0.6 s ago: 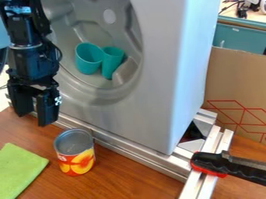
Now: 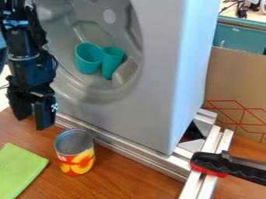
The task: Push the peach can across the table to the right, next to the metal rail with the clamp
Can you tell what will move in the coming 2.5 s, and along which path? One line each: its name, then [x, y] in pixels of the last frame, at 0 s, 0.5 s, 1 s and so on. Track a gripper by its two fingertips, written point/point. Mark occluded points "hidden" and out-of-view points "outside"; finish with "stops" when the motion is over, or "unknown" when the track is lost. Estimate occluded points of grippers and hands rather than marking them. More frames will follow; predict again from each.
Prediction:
sliced peaches can: [75, 152] [75, 152] [75, 152] [83, 156] [117, 166] [141, 172]
black robot gripper: [22, 118]/[41, 129] [14, 126]/[36, 138] [16, 125]/[37, 140] [30, 136]/[49, 151] [64, 150]/[83, 165] [91, 159]/[112, 173]

